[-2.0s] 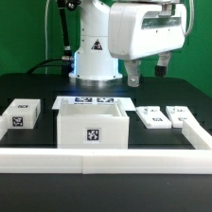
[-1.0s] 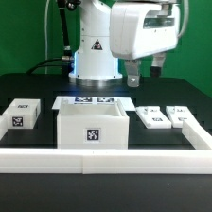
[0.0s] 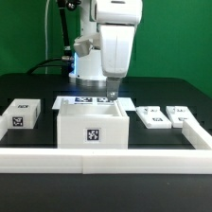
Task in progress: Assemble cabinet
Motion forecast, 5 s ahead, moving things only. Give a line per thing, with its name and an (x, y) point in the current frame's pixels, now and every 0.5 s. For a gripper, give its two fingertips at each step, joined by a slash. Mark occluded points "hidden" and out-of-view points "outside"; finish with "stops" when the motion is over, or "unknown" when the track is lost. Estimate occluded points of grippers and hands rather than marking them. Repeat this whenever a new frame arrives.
white cabinet body: (93, 124) (93, 124) (93, 124) (93, 124) (90, 123) (87, 121) (87, 121) (96, 125) (115, 130) (124, 131) (151, 135)
gripper: (110, 98)/(109, 88) (108, 100)/(107, 89) (104, 103)/(103, 92) (103, 114)/(102, 102) (101, 116)/(101, 106) (101, 111)/(101, 110) (101, 111)/(101, 110) (107, 113)/(107, 112) (119, 118)/(119, 117) (131, 120)/(131, 120) (158, 123)/(157, 123)

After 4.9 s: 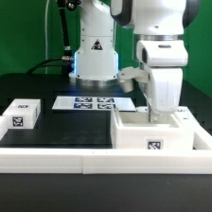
white cabinet body: (150, 134) (157, 135) (163, 136) stops
gripper: (153, 123)/(153, 122) (168, 124)/(168, 123) (169, 126)/(166, 122) (171, 131)/(163, 118) (171, 125)/(162, 112) (172, 100)/(166, 90) (174, 102)/(169, 92) (177, 104)/(172, 94) (185, 113)/(181, 103) (184, 117)/(180, 107) (181, 115)/(180, 111)

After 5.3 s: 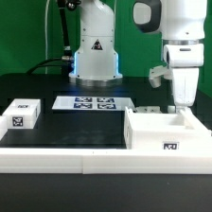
white cabinet door: (183, 116) (180, 113) (170, 102) (164, 99) (167, 100) (167, 101) (166, 102) (167, 102) (168, 103) (169, 106) (170, 108)
gripper: (180, 114)/(180, 113) (180, 114)/(179, 113) (163, 95)/(163, 95) (162, 96)/(162, 95) (164, 97)/(164, 96) (165, 97)/(165, 97) (163, 98)/(163, 98) (164, 99)/(164, 98) (166, 99)/(165, 98) (167, 103)/(166, 102) (167, 104)/(166, 103)

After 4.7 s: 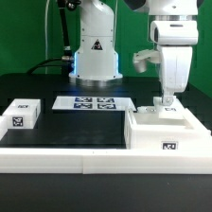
white cabinet door: (170, 108) (170, 108) (173, 113) (175, 117) (176, 119) (177, 121) stops
gripper: (167, 104)/(167, 103) (167, 105)/(167, 104) (170, 110)/(170, 109) (171, 113)/(171, 112) (174, 116)/(173, 115) (174, 118)/(173, 117) (175, 123)/(171, 113) (177, 126)/(170, 110) (169, 98)/(165, 87) (162, 97)/(160, 86) (163, 97)/(160, 86)

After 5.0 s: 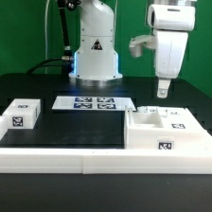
white cabinet door: (154, 117) (154, 117) (154, 117) (154, 117) (154, 117) (153, 117) (153, 116) (147, 104) (145, 101) (144, 100) (143, 100)
gripper: (163, 97)/(160, 86) (156, 101)/(154, 89) (152, 107)/(150, 94) (151, 115)/(149, 102) (153, 116)/(151, 105) (150, 113)/(150, 110) (151, 112)/(151, 111) (146, 99)/(146, 98) (140, 95)/(140, 94) stops

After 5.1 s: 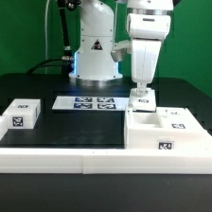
white cabinet body: (163, 135) (163, 135) (163, 135) (164, 136) (164, 136) (166, 136) stops
white cabinet door: (177, 122) (177, 122) (178, 121) (179, 122) (179, 122) (181, 122) stops
white cabinet door: (142, 100) (141, 101) (141, 101) (140, 102) (141, 103) (142, 105) (143, 107) (148, 116) (150, 120) (151, 121) (151, 121)
gripper: (141, 94)/(141, 93) (140, 95)/(140, 94) (139, 96)/(139, 95) (138, 96)/(138, 95) (138, 97)/(138, 96) (139, 100)/(139, 99) (140, 102)/(140, 101) (144, 111)/(144, 110) (147, 115)/(146, 114) (147, 116)/(146, 113) (149, 120)/(144, 110)

